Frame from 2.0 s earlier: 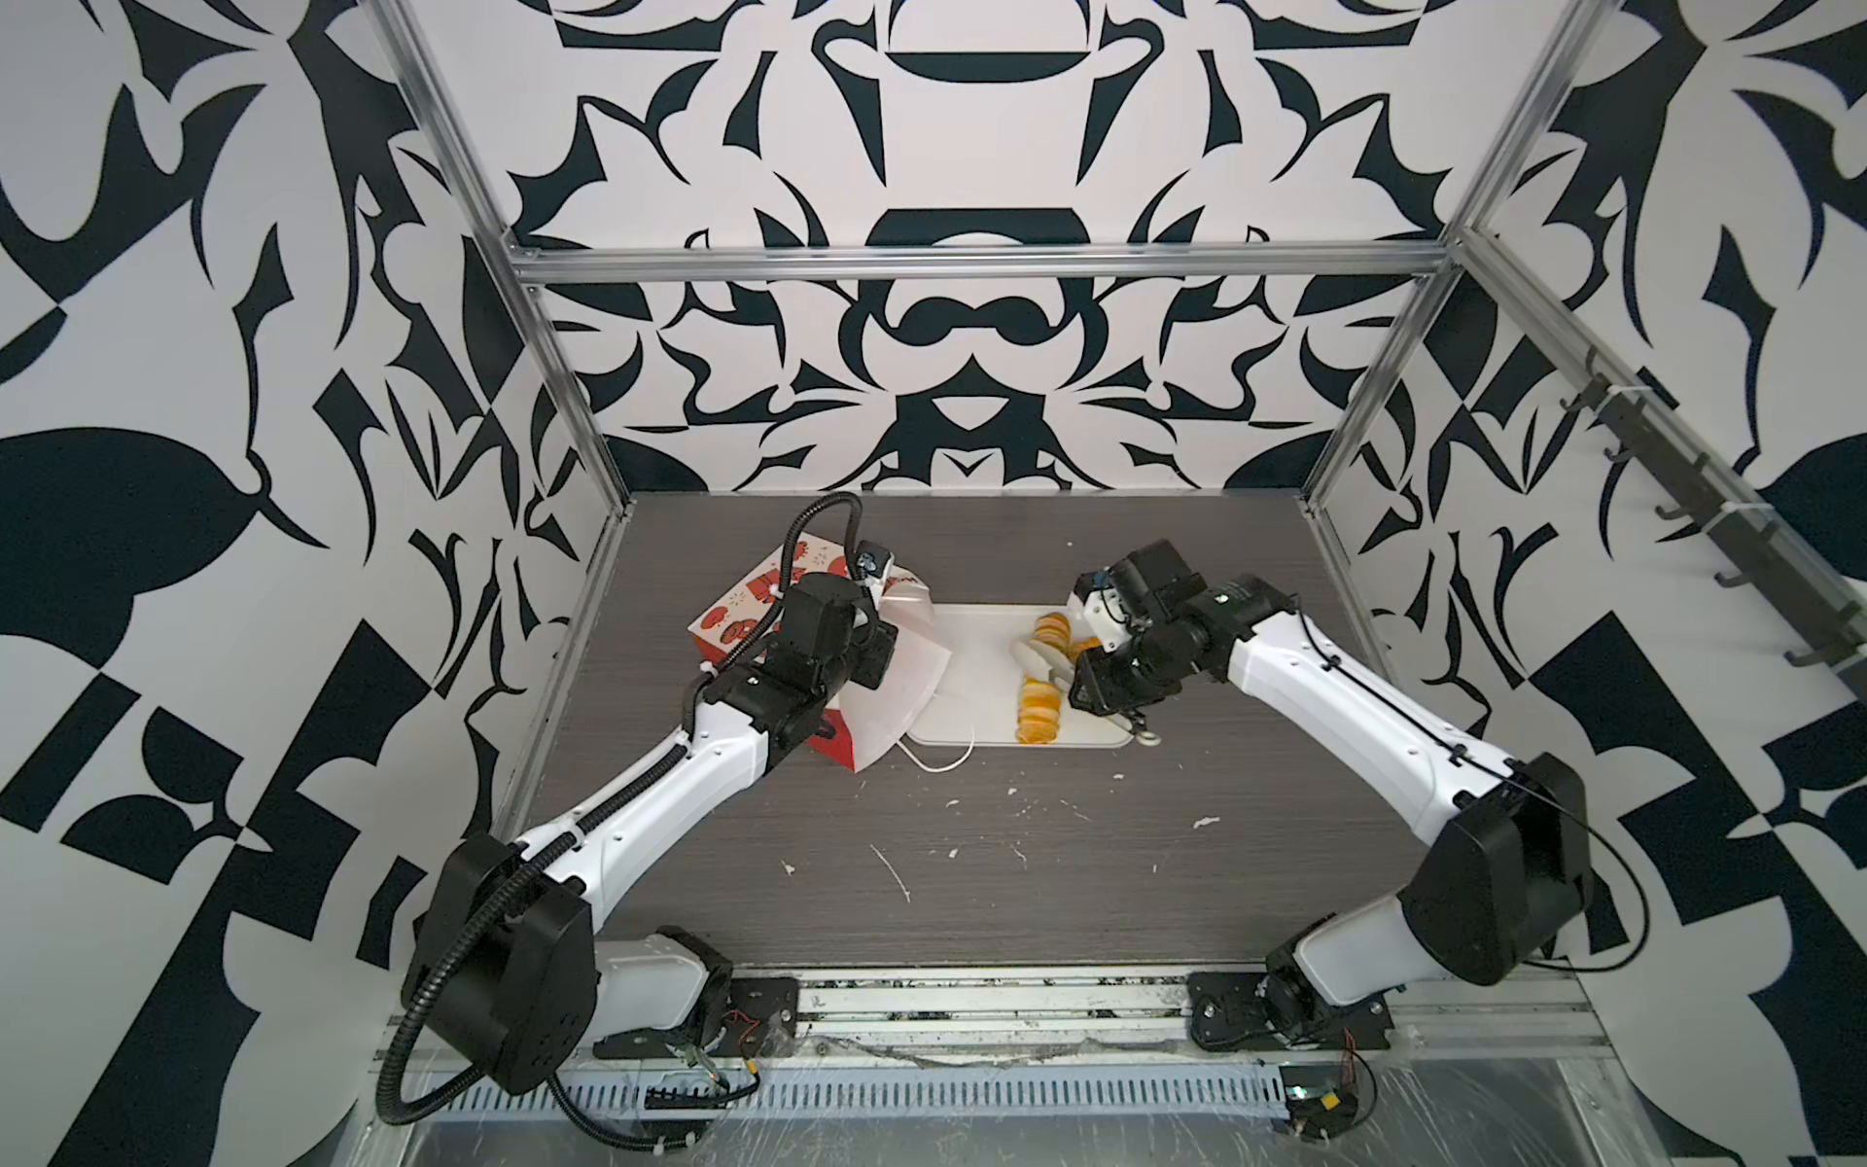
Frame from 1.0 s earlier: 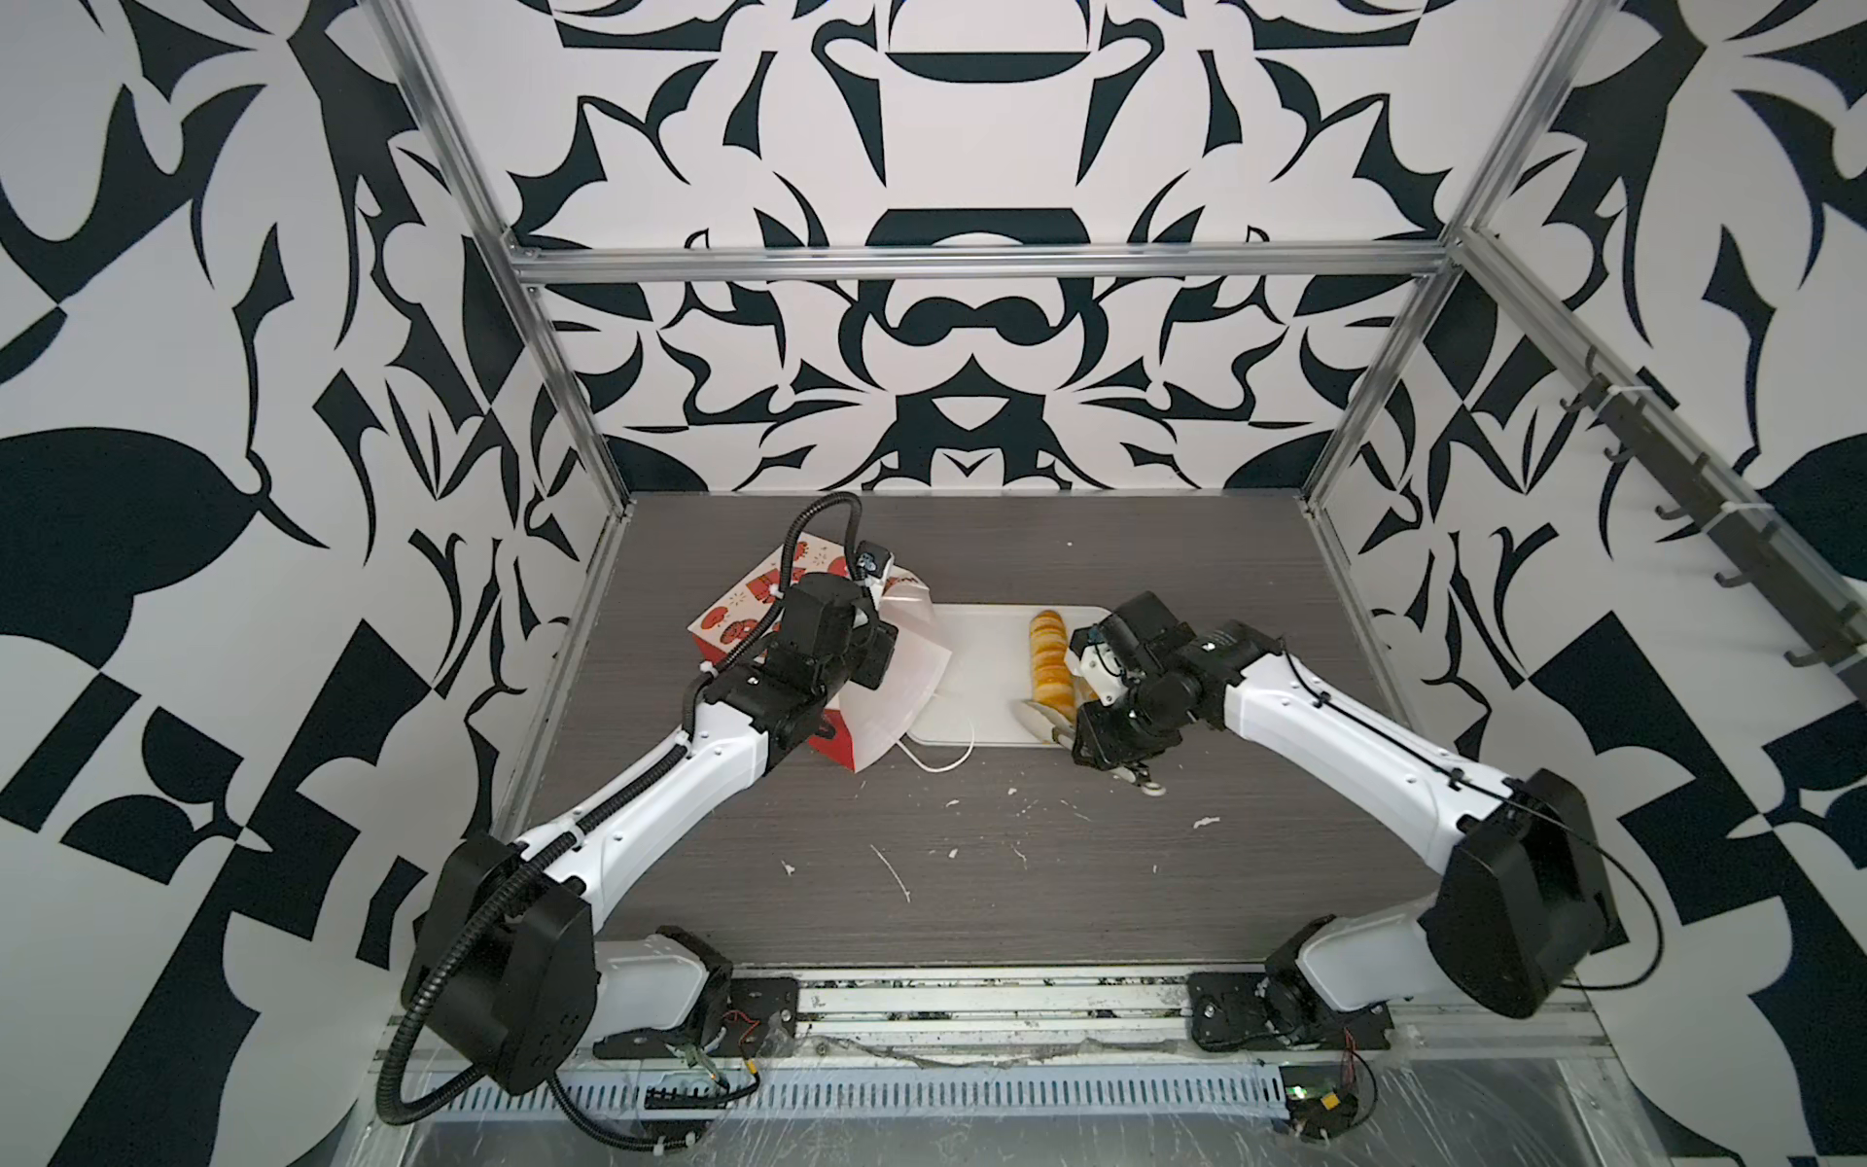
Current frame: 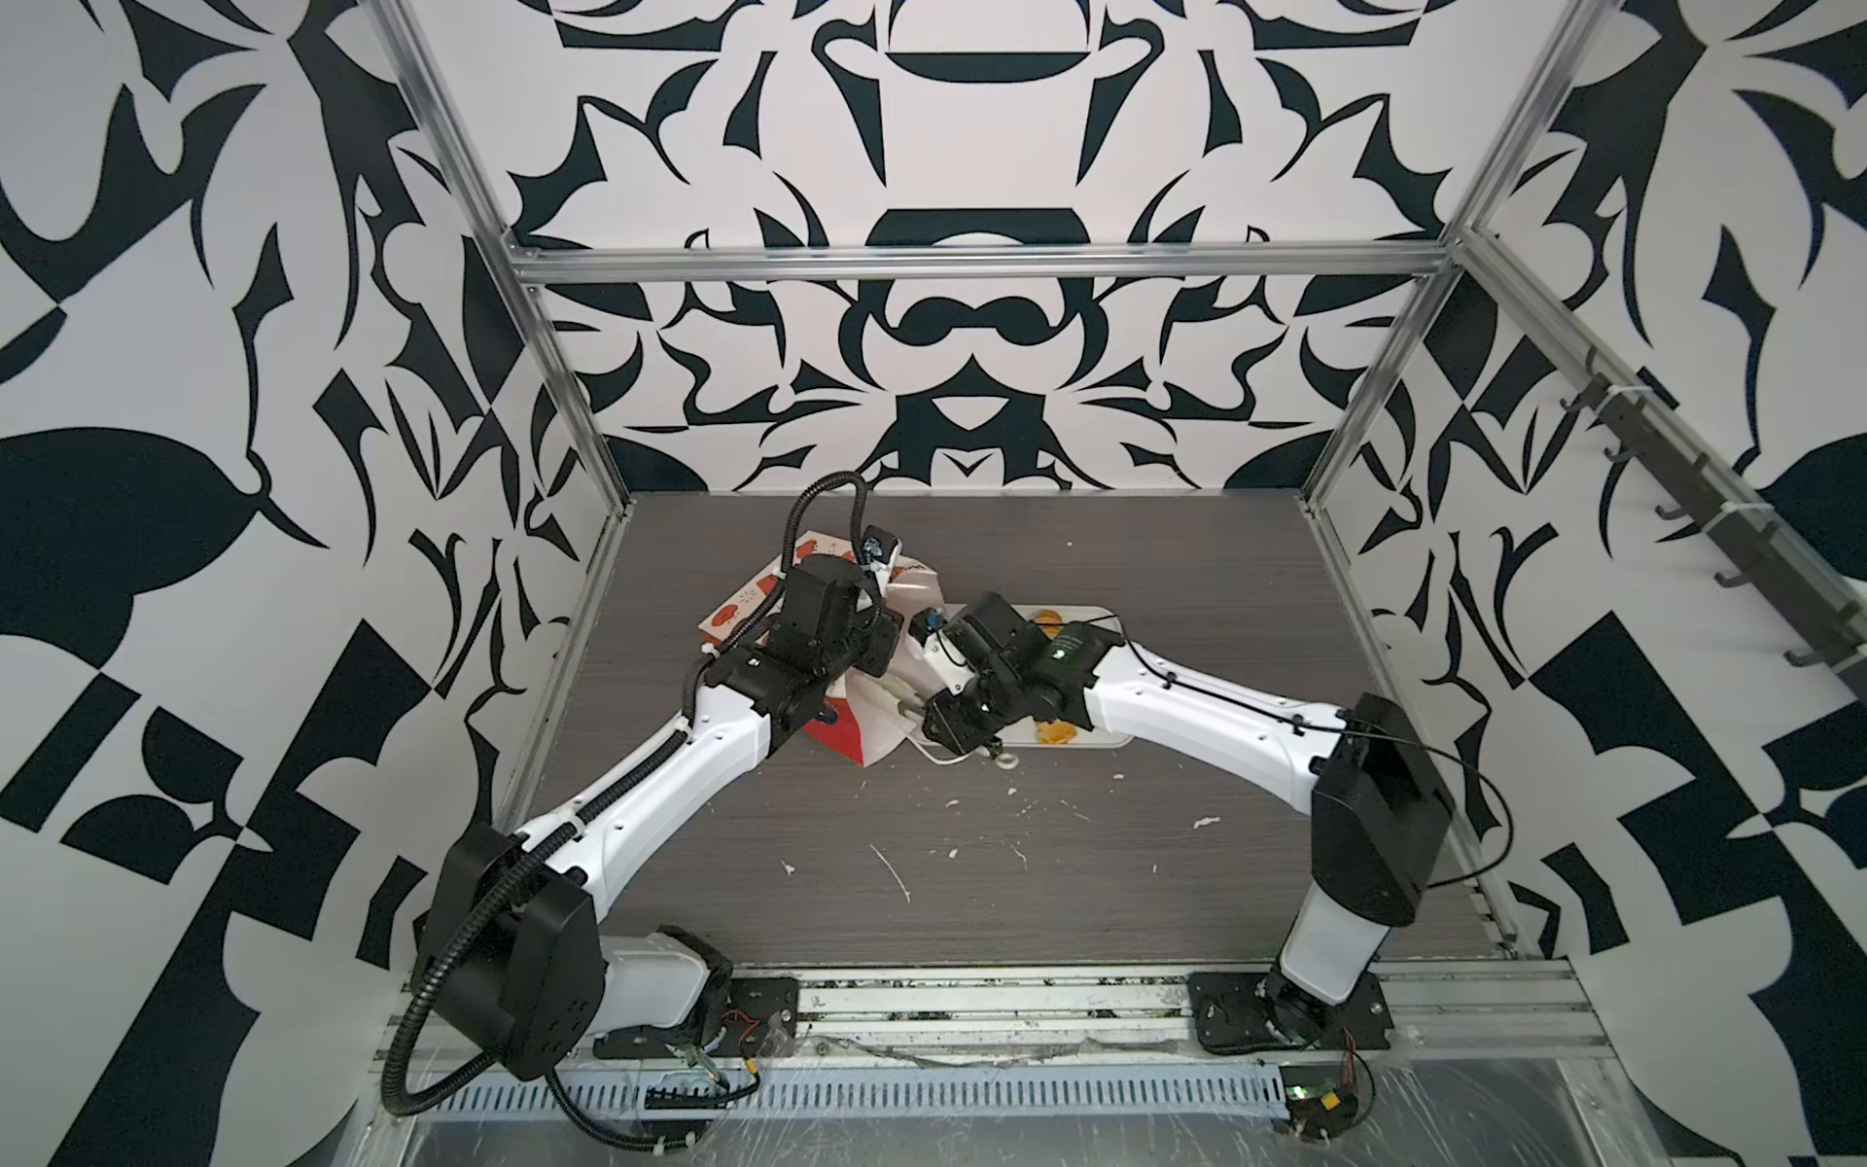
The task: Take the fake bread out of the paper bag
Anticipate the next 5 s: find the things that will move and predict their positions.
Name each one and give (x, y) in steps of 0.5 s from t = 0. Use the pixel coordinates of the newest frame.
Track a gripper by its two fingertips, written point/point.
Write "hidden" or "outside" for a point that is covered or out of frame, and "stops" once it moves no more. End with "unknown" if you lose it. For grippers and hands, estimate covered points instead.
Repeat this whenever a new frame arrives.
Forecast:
white-tipped tongs: (933, 709) (915, 694) (896, 680) (886, 674) (883, 674) (884, 675) (912, 686) (954, 694) (978, 709) stops
robot's right gripper: (926, 731)/(946, 718) (904, 703)/(928, 688) (903, 695)/(928, 683) (894, 701)/(920, 690) (893, 702)/(912, 695) (893, 700)/(906, 695) (918, 699)/(930, 694) (957, 708)/(970, 703) (979, 726)/(993, 721) (986, 714)/(1012, 702) (980, 718)/(1001, 694)

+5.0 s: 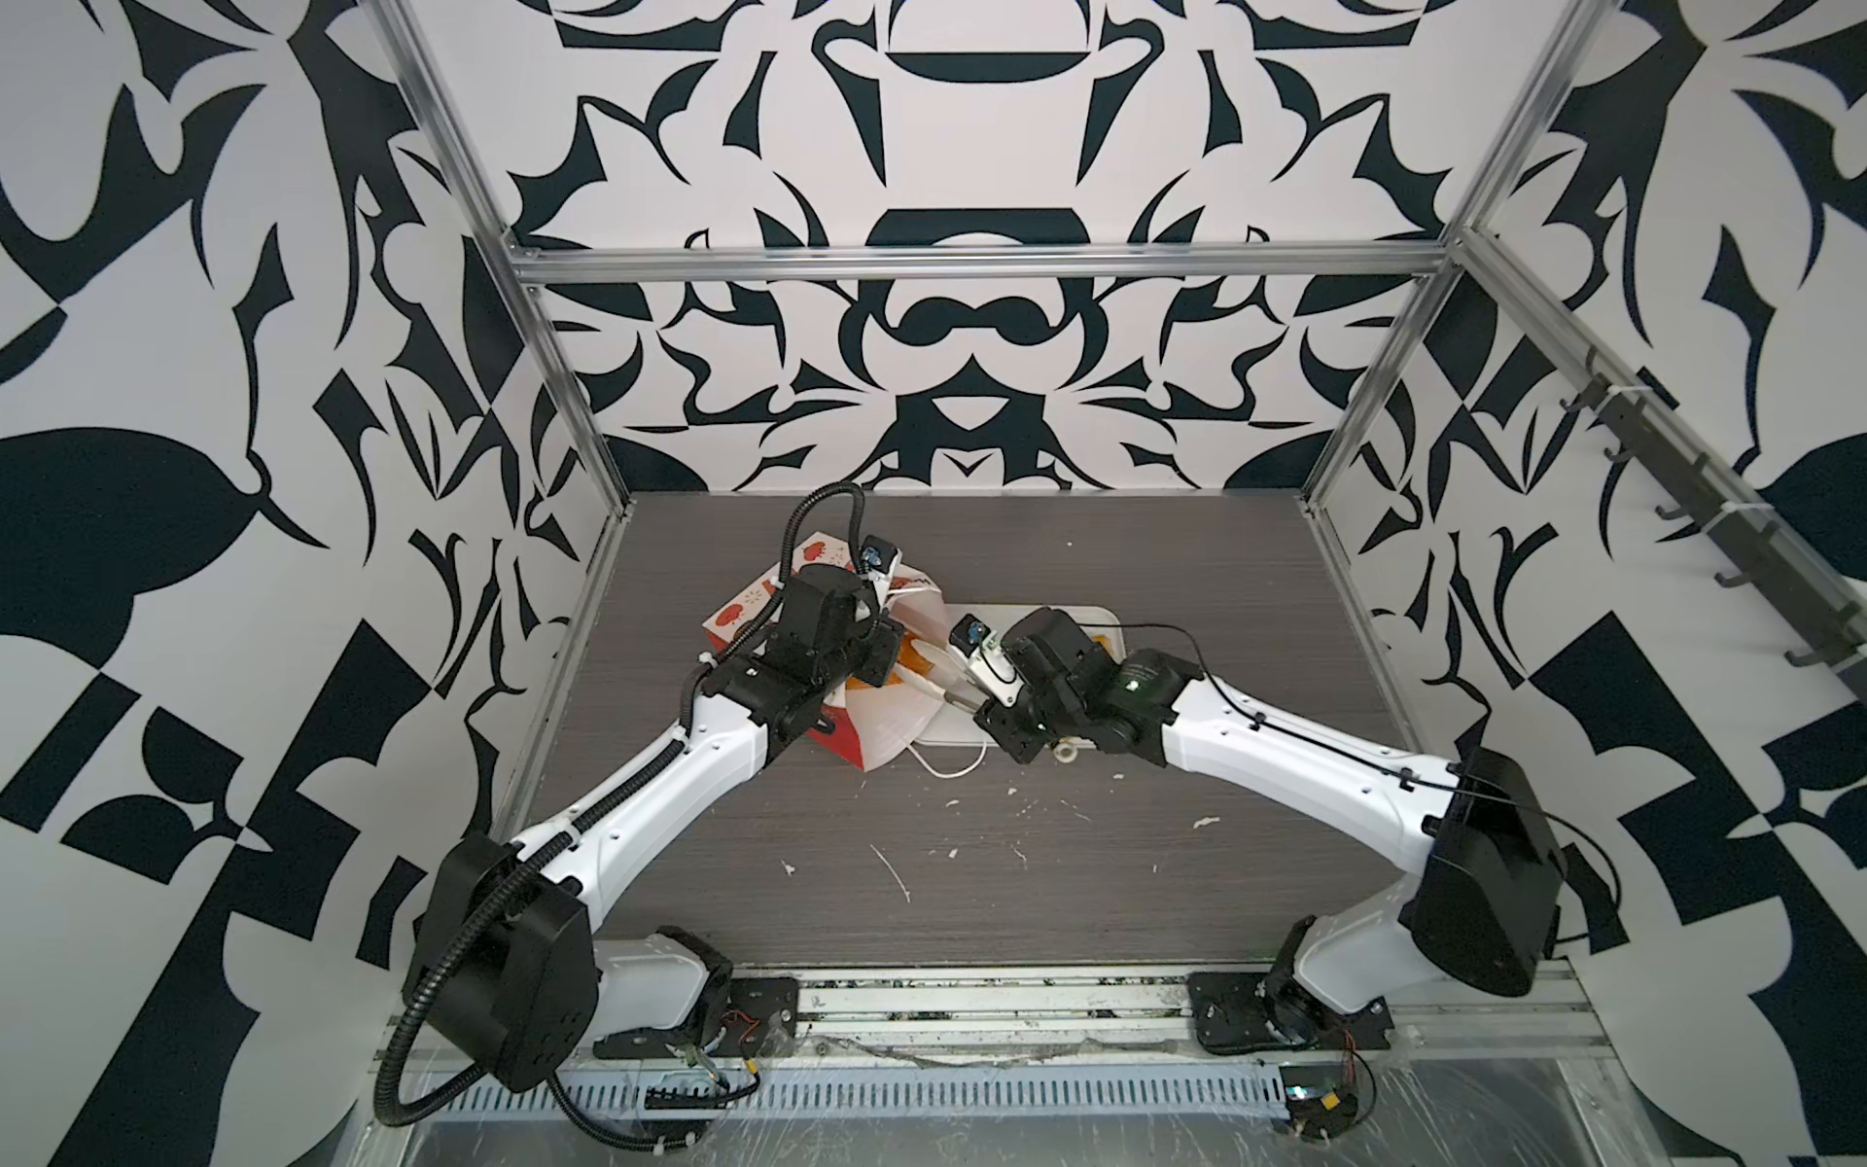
red and white paper bag: (831, 648) (831, 648) (828, 645) (828, 645) (829, 644) (830, 643) (831, 642) (807, 636) (781, 638) stops
orange triangular pastry: (887, 659) (887, 659) (887, 659) (887, 659) (898, 657) (908, 655) (919, 654) (961, 653) (985, 633) (968, 647) (966, 640)
white-tipped tongs: (986, 697) (966, 694) (951, 691) (945, 683) (968, 686) (992, 689) (1015, 691) (1054, 702) (1070, 694) (1044, 693) (1042, 687)
robot's left gripper: (882, 612)/(884, 613) (883, 612)/(884, 613) (884, 615)/(886, 615) (886, 612)/(888, 613) (887, 617)/(888, 618) (890, 612)/(891, 613) (887, 613)/(888, 613) (869, 602)/(871, 603) (832, 591)/(834, 592) stops
robot's right gripper: (980, 718)/(1001, 694) (970, 713)/(986, 679) (964, 708)/(976, 673) (967, 698)/(976, 661) (973, 702)/(978, 679) (988, 695)/(993, 675) (1032, 702)/(1040, 684) (1072, 720)/(1082, 703) (1092, 706)/(1104, 691) (1045, 708)/(1055, 694) (1041, 706)/(1062, 683)

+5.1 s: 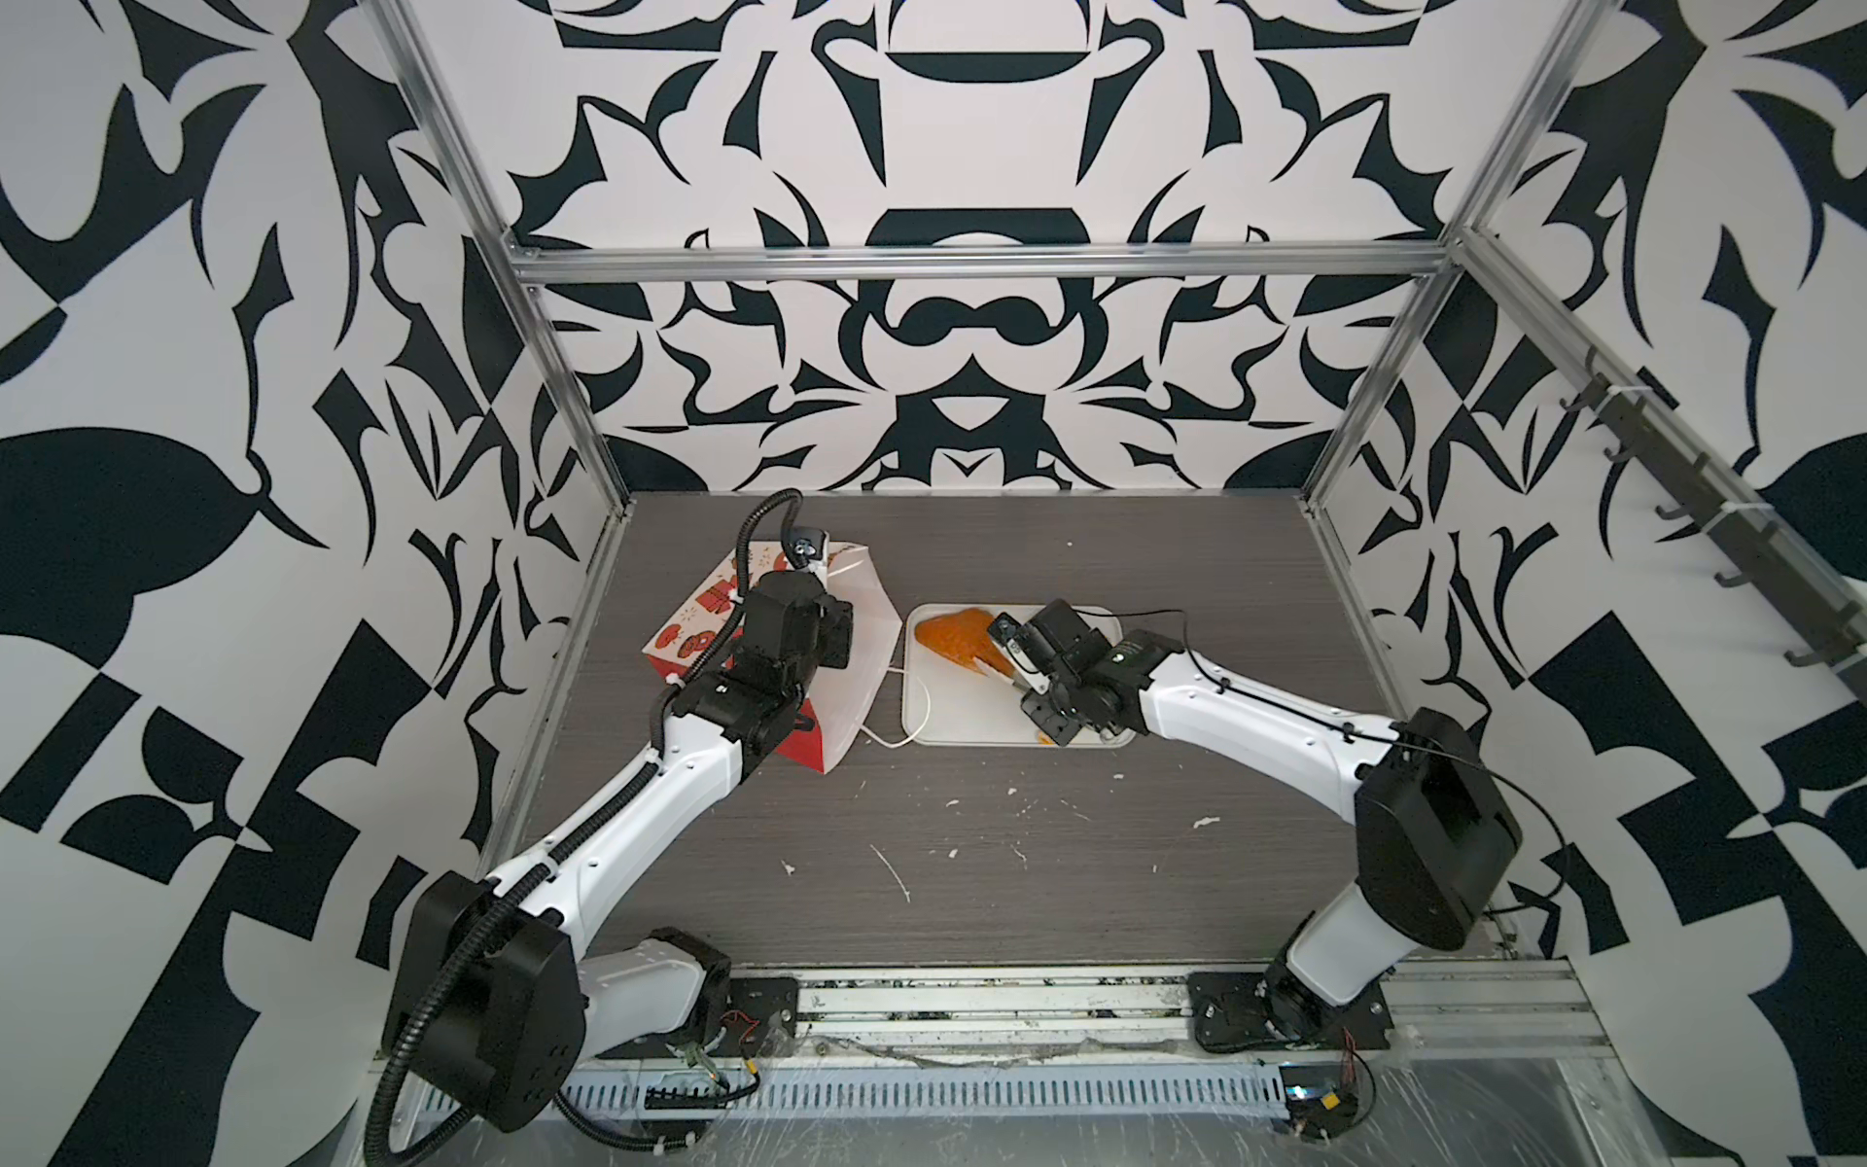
red and white paper bag: (779, 648) (779, 648) (790, 645) (796, 647) (803, 647) (806, 645) stops
white-tipped tongs: (1041, 686) (1047, 680) (971, 696) (911, 695) (884, 694) (859, 687) (851, 671) (847, 673) (844, 674) (848, 676) (872, 684)
robot's left gripper: (819, 594)/(821, 594) (822, 596)/(824, 596) (836, 595)/(838, 595) (849, 606)/(851, 607) (855, 614)/(857, 614) (864, 617)/(866, 618) (870, 618)/(872, 619) stops
robot's right gripper: (1044, 706)/(1067, 681) (1047, 690)/(1072, 668) (970, 714)/(984, 695) (909, 709)/(925, 697) (885, 715)/(904, 705) (859, 716)/(886, 711) (855, 690)/(882, 692) (847, 694)/(873, 698) (841, 692)/(865, 696) (851, 693)/(866, 696) (873, 700)/(884, 701)

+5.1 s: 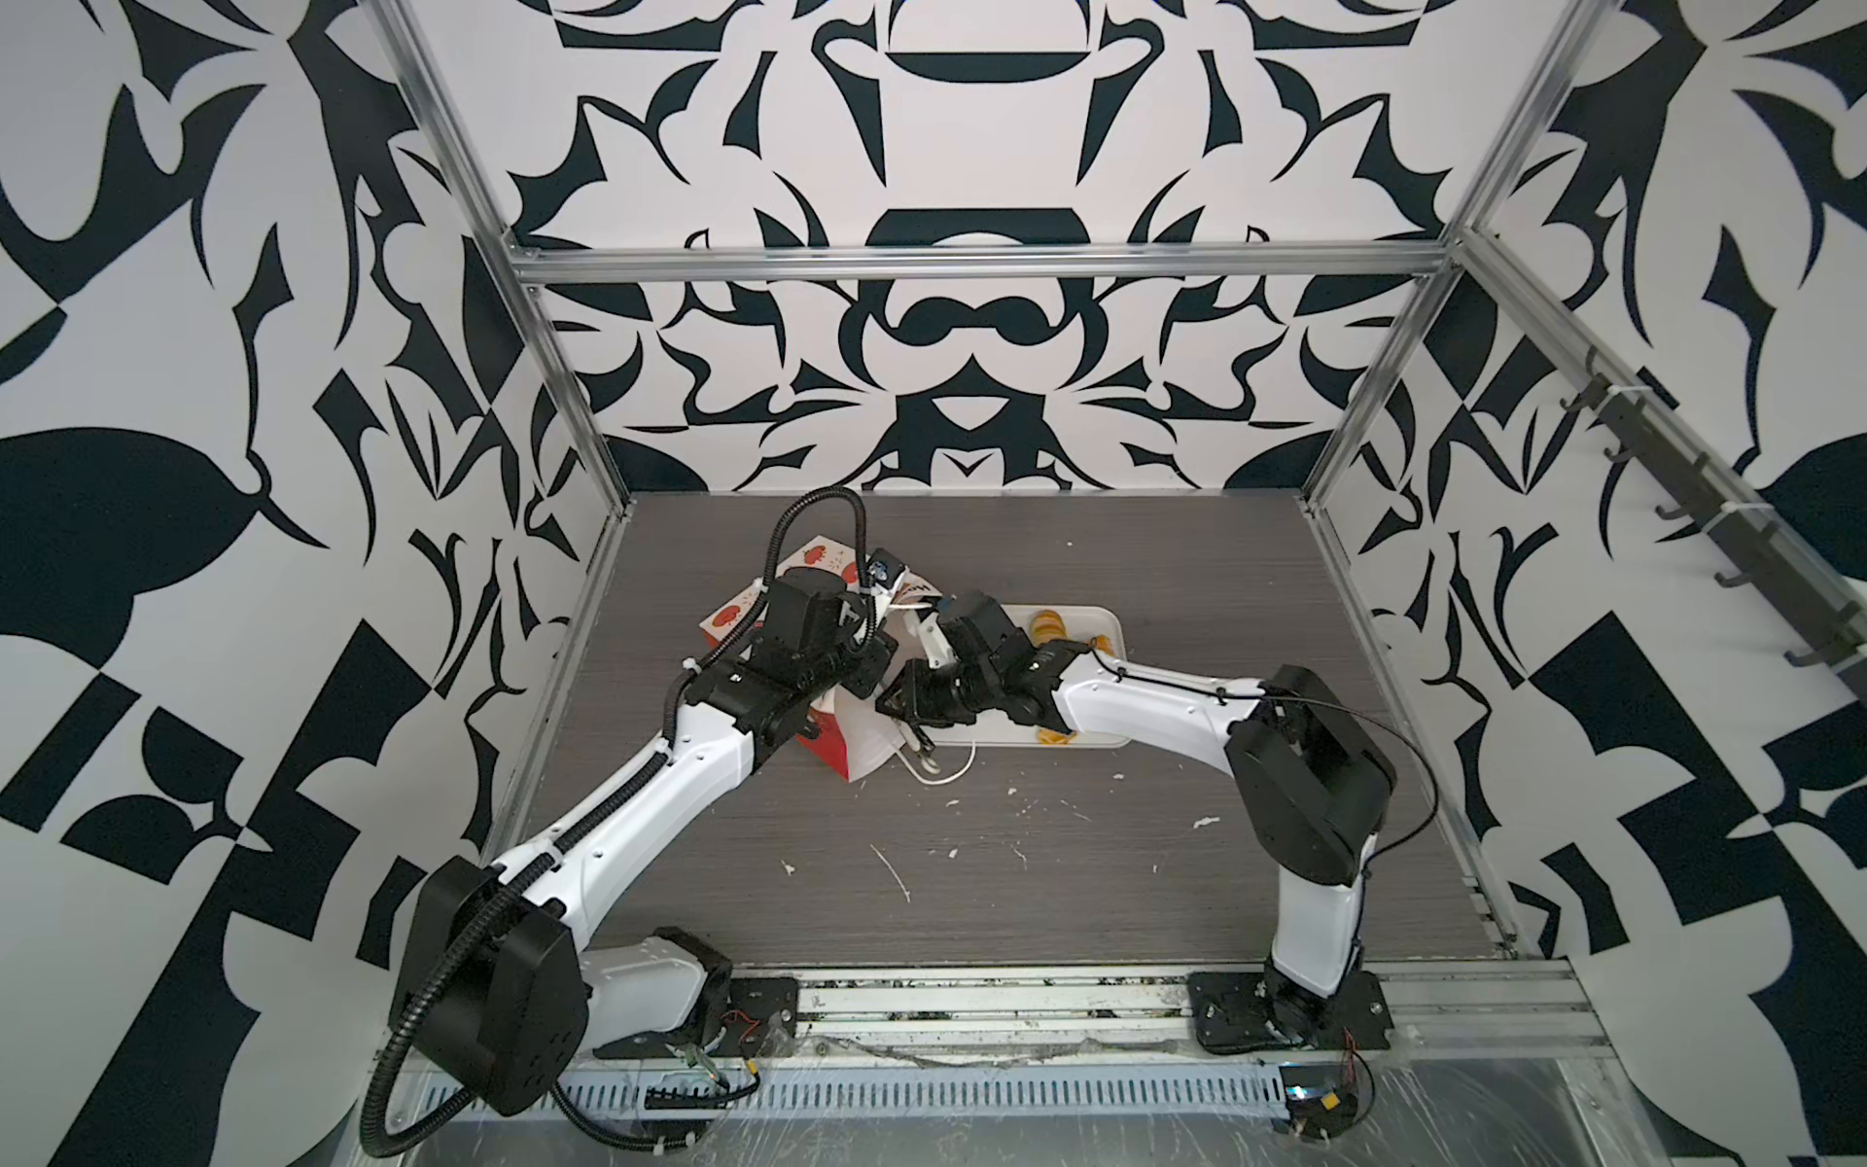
white-tipped tongs: (878, 686) (871, 679) (856, 671) (850, 675) (846, 681) (852, 688) (879, 694) (910, 715) (913, 694) (908, 691) (898, 689)
robot's right gripper: (879, 704)/(890, 705) (875, 706)/(901, 702) (862, 699)/(890, 693) (847, 699)/(875, 694) (835, 712)/(856, 709) (843, 711)/(855, 709) (872, 713)/(884, 711) (902, 729)/(914, 725) (914, 714)/(935, 696) (912, 715)/(934, 688) (907, 704)/(929, 675)

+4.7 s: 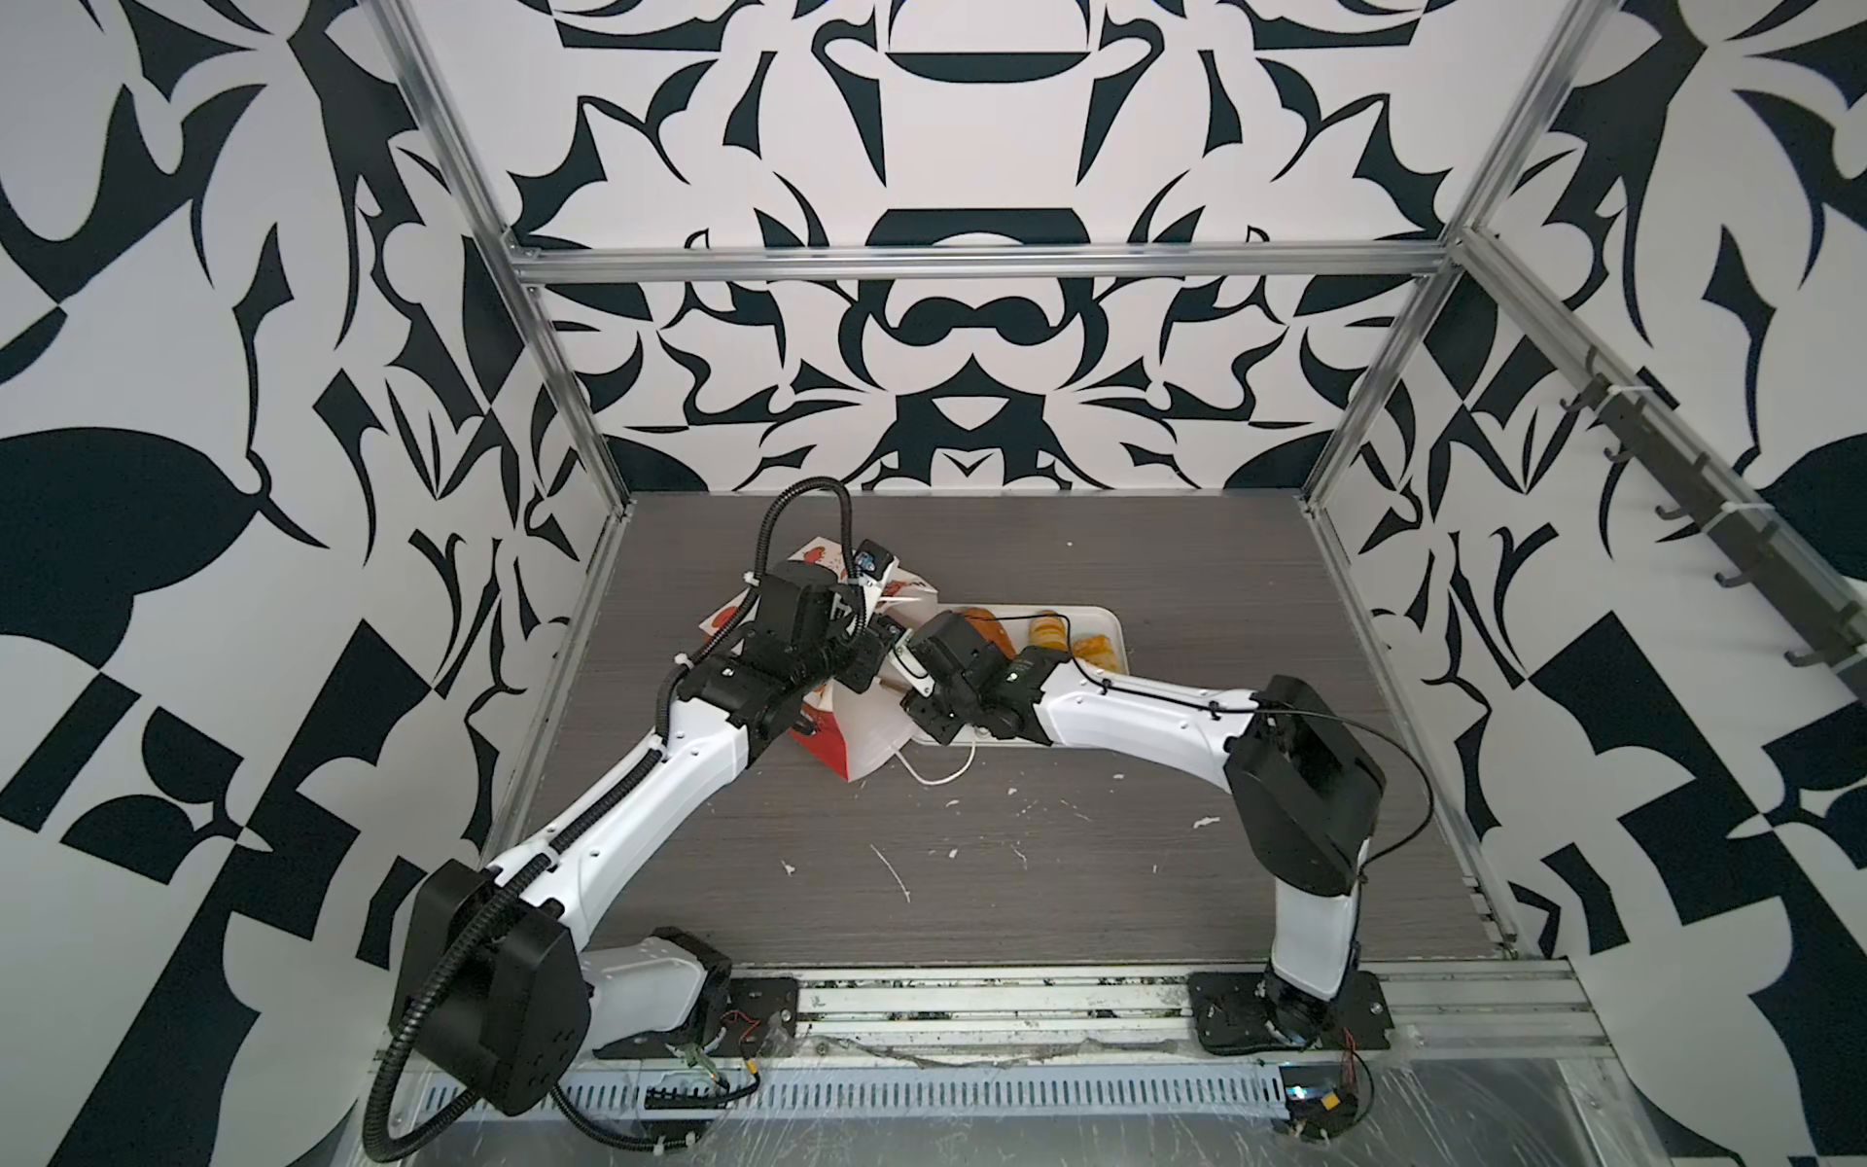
white-tipped tongs: (904, 689) (893, 689) (890, 686) (888, 682) (877, 672) (872, 668) (876, 671) (880, 683) (886, 689) stops

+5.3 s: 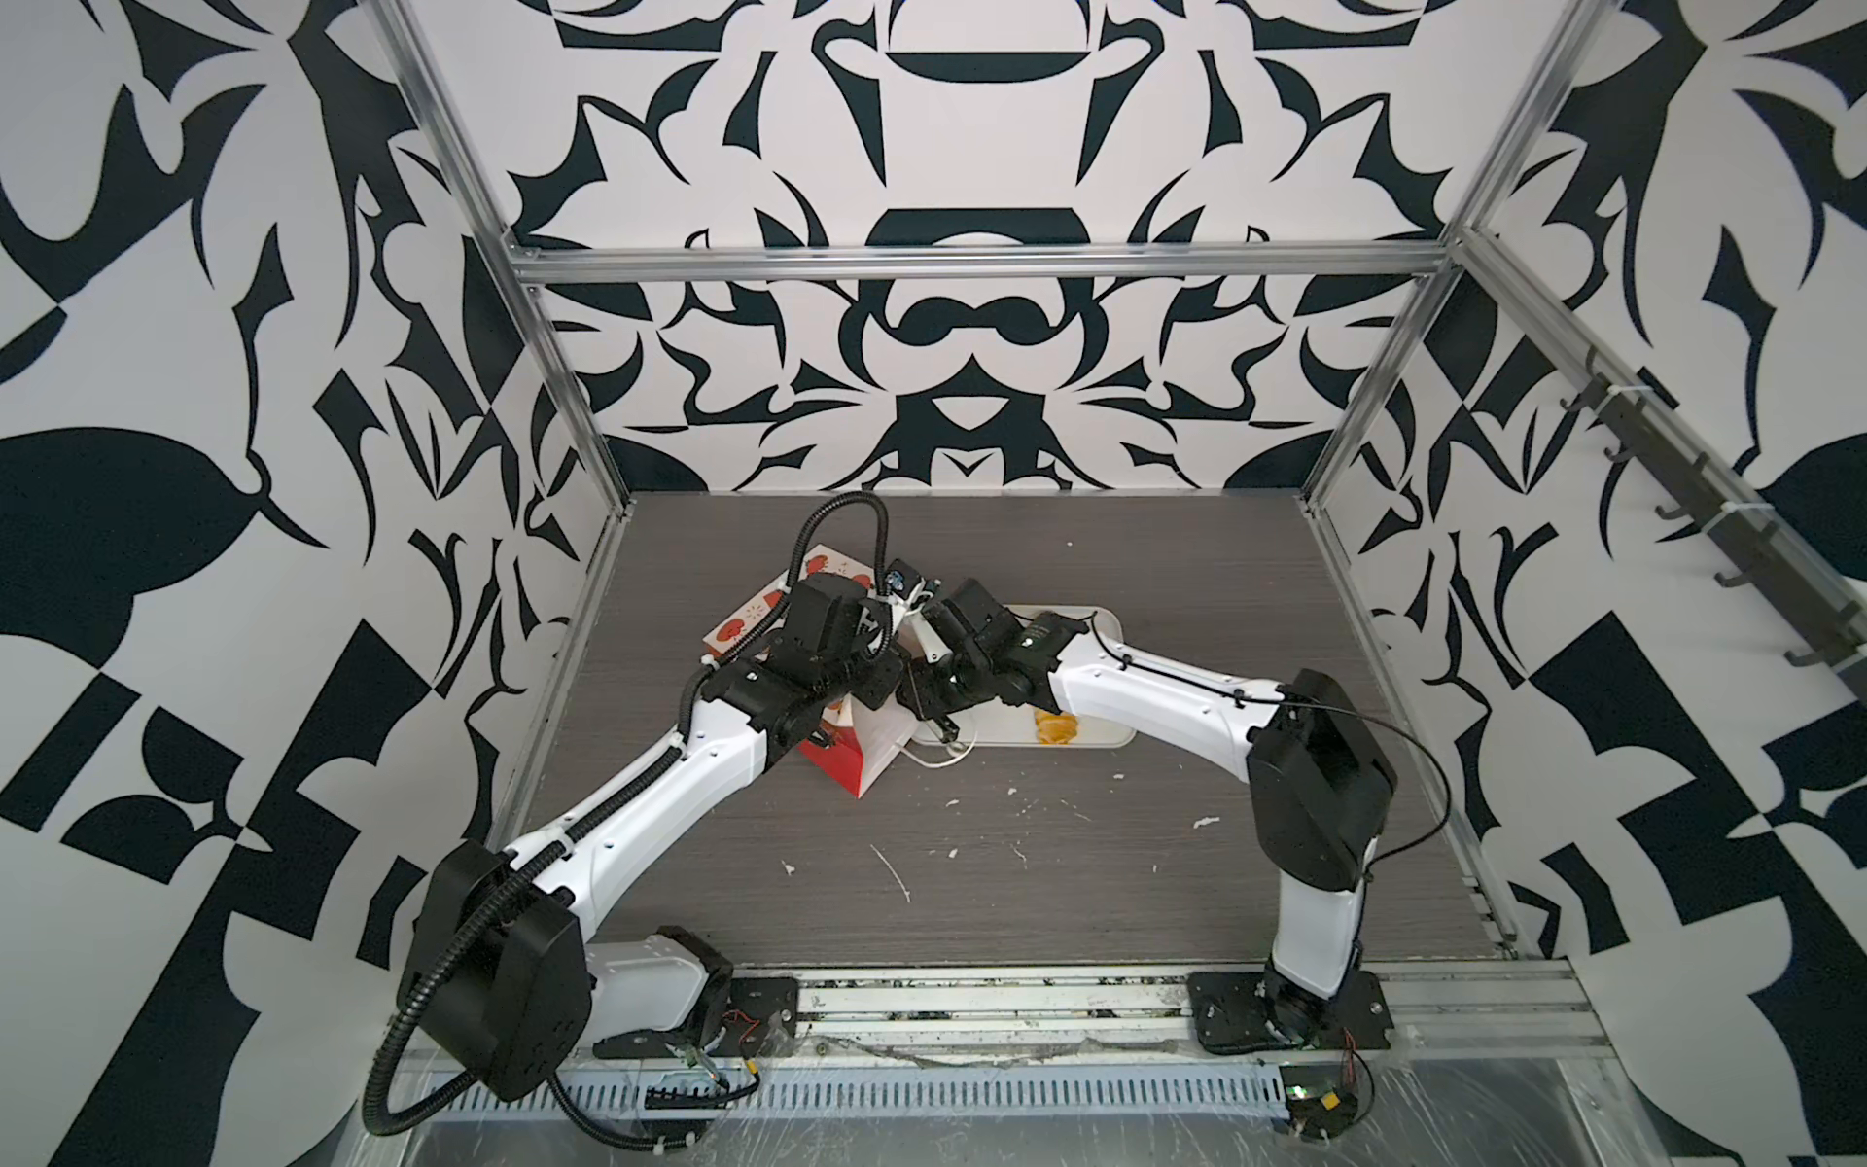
red and white paper bag: (826, 659) (802, 659) (808, 662) (820, 659) (815, 657) (806, 655) (800, 660) (793, 665) (792, 659) stops
round yellow bun: hidden hidden hidden hidden hidden (955, 667) (979, 687) (1004, 706) hidden hidden hidden
white-tipped tongs: (899, 683) (875, 674) (884, 680) (929, 703) (984, 728) (1037, 750) (1054, 757) (1071, 764) (1014, 752) (958, 739) (901, 726)
robot's left gripper: (896, 638)/(897, 639) (871, 641)/(873, 642) (876, 643)/(878, 644) (886, 644)/(887, 645) (883, 643)/(884, 644) (862, 633)/(863, 634) (835, 616)/(837, 617) (834, 620)/(835, 621) (837, 624)/(838, 624) (847, 626)/(849, 627) (848, 599)/(850, 600)
robot's right gripper: (897, 698)/(912, 694) (870, 697)/(884, 694) (879, 701)/(893, 697) (921, 729)/(936, 726) (974, 753)/(988, 750) (1062, 768)/(1079, 763) (1068, 783)/(1084, 776) (1069, 780)/(1098, 766) (1080, 748)/(1110, 738) (970, 733)/(987, 721) (892, 754)/(907, 746)

